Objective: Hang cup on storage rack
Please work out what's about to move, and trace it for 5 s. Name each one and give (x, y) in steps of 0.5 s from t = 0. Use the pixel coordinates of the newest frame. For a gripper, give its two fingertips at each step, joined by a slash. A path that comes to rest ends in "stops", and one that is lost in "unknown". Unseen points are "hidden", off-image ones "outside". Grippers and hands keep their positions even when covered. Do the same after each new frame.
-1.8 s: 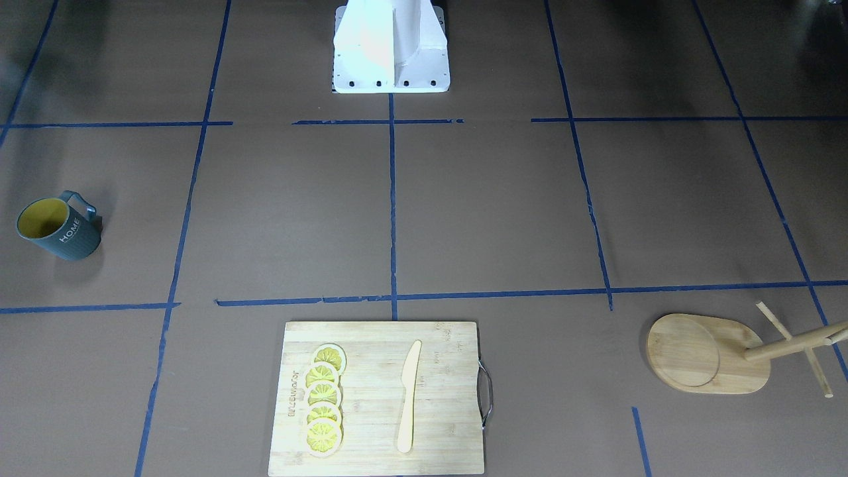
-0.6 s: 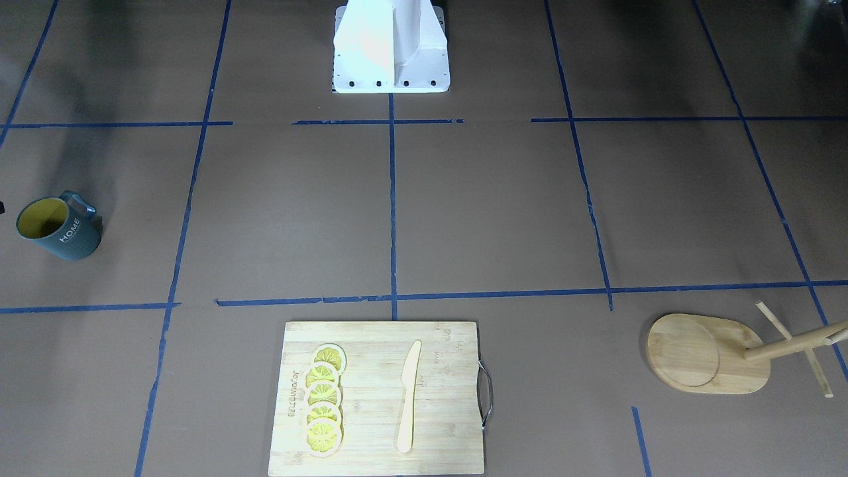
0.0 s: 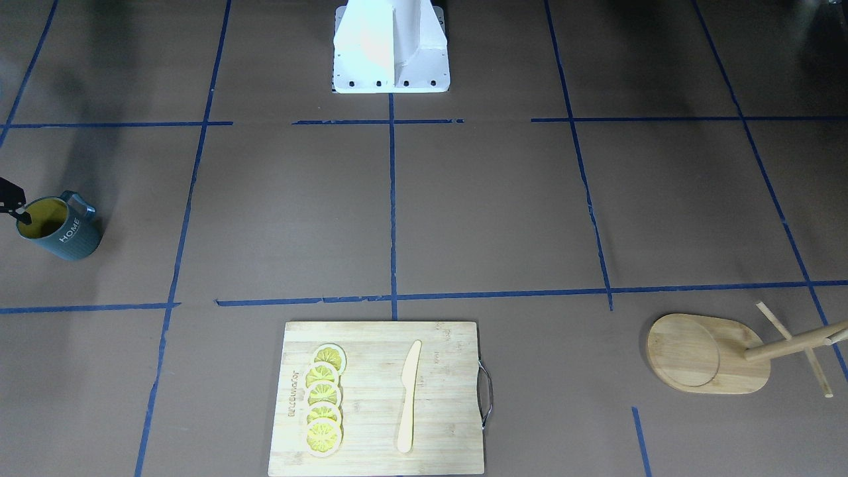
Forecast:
blue mug with yellow interior: (61, 227) (60, 227) (60, 228) (62, 229) (77, 234) (115, 230) (198, 220) (286, 209) (353, 203) (385, 204) (403, 204)
robot's right gripper: (27, 224)/outside (40, 231)/outside (47, 234)/(15, 249) (36, 243)/(34, 244) (52, 246)/(49, 247) (87, 240)/(84, 241) (182, 233)/(180, 234) (264, 219)/(262, 219) (343, 199)/(341, 199) (386, 199)/(384, 199) (379, 200)/(377, 200)

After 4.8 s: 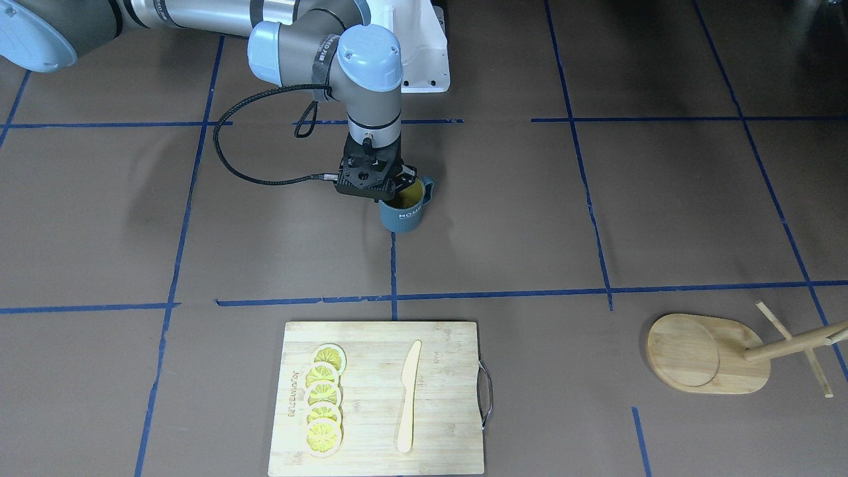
robot's left gripper: outside outside outside outside outside outside outside/(841, 163) (823, 206)/(772, 171) (714, 216)/(670, 178) (571, 217)/(534, 183) (477, 202)/(448, 169)
robot's right gripper: (381, 200)/(379, 199) (386, 199)/(375, 198) (398, 194)/(350, 191) (352, 200)/(297, 202) (251, 225)/(191, 235) (110, 237)/(46, 254) outside outside stops

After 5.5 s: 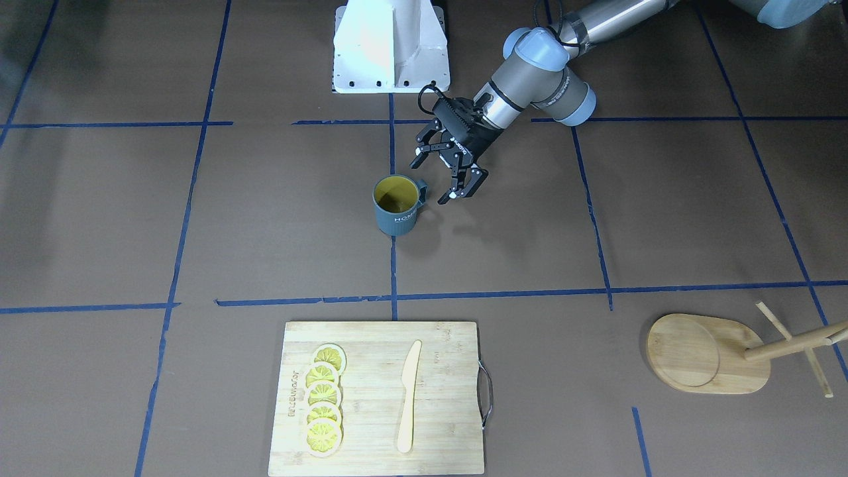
blue mug with yellow interior: (398, 205) (394, 205) (391, 205) (390, 203) (403, 210) (450, 242) (521, 277) (607, 313) (708, 349) (752, 348) (781, 338)
robot's left gripper: (438, 203)/(412, 170) (423, 209)/(400, 179) (412, 204)/(402, 192) (409, 199)/(402, 192) (411, 198)/(404, 190) (454, 226)/(446, 221) (509, 255)/(505, 253) (581, 283)/(586, 284) (687, 319)/(701, 322) (724, 311)/(740, 313) (757, 297)/(775, 300)

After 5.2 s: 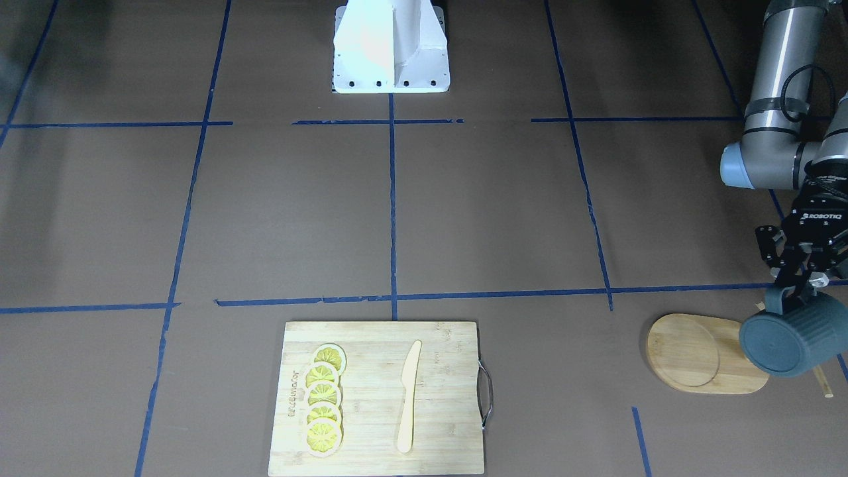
blue mug with yellow interior: (795, 334) (800, 337) (805, 340) stops
robot's left gripper: (776, 301)/(793, 304) (787, 312)/(805, 315) (792, 311)/(809, 315) (794, 313)/(810, 316) (782, 298)/(836, 307) (788, 240)/outside (794, 179)/outside (783, 195)/(792, 167) (823, 227)/(787, 205) outside/(835, 232) outside

